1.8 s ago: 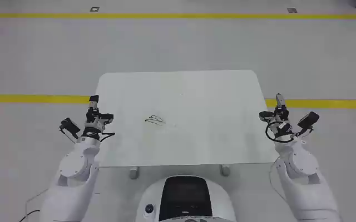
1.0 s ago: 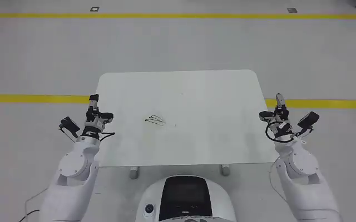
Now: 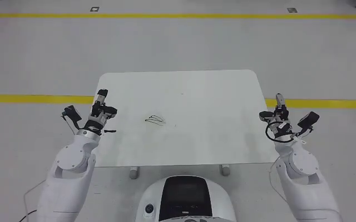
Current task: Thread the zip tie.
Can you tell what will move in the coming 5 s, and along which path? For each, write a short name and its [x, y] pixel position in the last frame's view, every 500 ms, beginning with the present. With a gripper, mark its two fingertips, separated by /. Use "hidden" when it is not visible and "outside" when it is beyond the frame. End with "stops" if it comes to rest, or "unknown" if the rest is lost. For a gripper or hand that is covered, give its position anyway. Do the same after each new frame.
robot's left gripper: [111, 108]/[104, 90] [126, 109]/[132, 88] [127, 108]/[133, 87] [133, 103]/[150, 88] [133, 103]/[150, 88] [148, 106]/[171, 98] [148, 106]/[171, 98] [138, 104]/[166, 103] [140, 109]/[169, 108] [135, 116]/[163, 112] [135, 116]/[162, 111]

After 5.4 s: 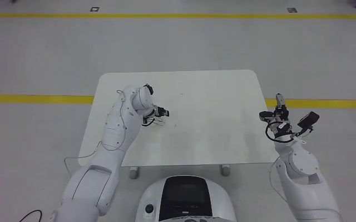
robot's left gripper: [142, 118]/[169, 113] [149, 120]/[167, 116] [157, 119]/[157, 119] [153, 121]/[153, 121] [145, 123]/[146, 123] [149, 123]/[150, 123] [149, 123]/[154, 122] [150, 121]/[155, 119] [149, 121]/[155, 120] [151, 120]/[151, 120] [148, 121]/[154, 119]

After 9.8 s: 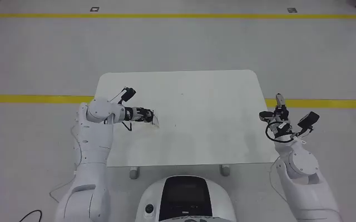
black zip tie: [153, 117] [155, 118] [152, 115] [150, 113] [147, 111] [145, 110] stops
robot's left gripper: [152, 115]/[153, 115] [155, 116]/[155, 116] [150, 107]/[151, 107] [151, 111]/[151, 111] [146, 109]/[146, 108] [146, 109]/[146, 108] [146, 109]/[146, 108] [146, 109]/[146, 108] [146, 109]/[146, 108] [145, 108]/[145, 107] [143, 111]/[143, 111]
robot's right gripper: [280, 93]/[263, 112] [280, 93]/[263, 112] [280, 93]/[263, 112] [280, 93]/[263, 112] [280, 92]/[263, 111] [215, 90]/[218, 108] [189, 101]/[198, 118] [185, 104]/[195, 120] [163, 104]/[172, 124] [166, 100]/[170, 123] [166, 95]/[164, 123]

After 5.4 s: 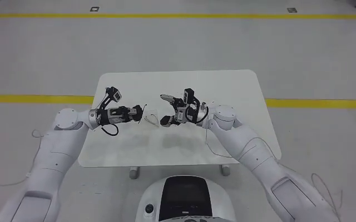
black zip tie: [142, 113] [143, 114] [150, 119] [158, 122] [158, 122] [158, 121] [158, 121] [159, 120] [162, 118] [163, 111] [166, 101]
robot's left gripper: [143, 112]/[143, 111] [143, 112]/[143, 111] [152, 117]/[152, 117] [159, 120]/[159, 120] [159, 120]/[159, 120] [159, 120]/[159, 120] [159, 120]/[159, 120] [159, 120]/[159, 120] [159, 124]/[157, 115] [157, 120]/[153, 106] [161, 110]/[156, 97]
robot's right gripper: [162, 93]/[161, 122] [156, 86]/[155, 115] [166, 91]/[163, 119] [168, 96]/[166, 122] [163, 105]/[162, 117] [162, 108]/[161, 114] [161, 111]/[161, 113] [162, 112]/[162, 112] [166, 107]/[166, 108] [168, 100]/[168, 100] [174, 93]/[174, 94]

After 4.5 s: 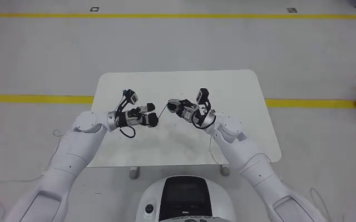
black zip tie: [163, 111] [166, 101] [167, 101] [167, 101] [166, 102] [166, 103] [165, 103] [164, 104] [164, 104] [164, 103] [161, 103]
robot's left gripper: [157, 120]/[153, 106] [161, 110]/[156, 97] [164, 111]/[155, 96] [166, 112]/[158, 96] [167, 111]/[158, 95] [166, 106]/[159, 94] [167, 104]/[163, 97] [167, 104]/[165, 99] [168, 103]/[167, 102] [166, 103]/[166, 103] [164, 102]/[164, 102]
robot's right gripper: [168, 100]/[168, 100] [174, 93]/[174, 94] [175, 93]/[175, 93] [175, 94]/[175, 94] [173, 95]/[173, 95] [173, 97]/[173, 97] [173, 98]/[173, 98] [171, 99]/[171, 99] [171, 99]/[171, 99] [171, 96]/[172, 100] [175, 95]/[176, 107]

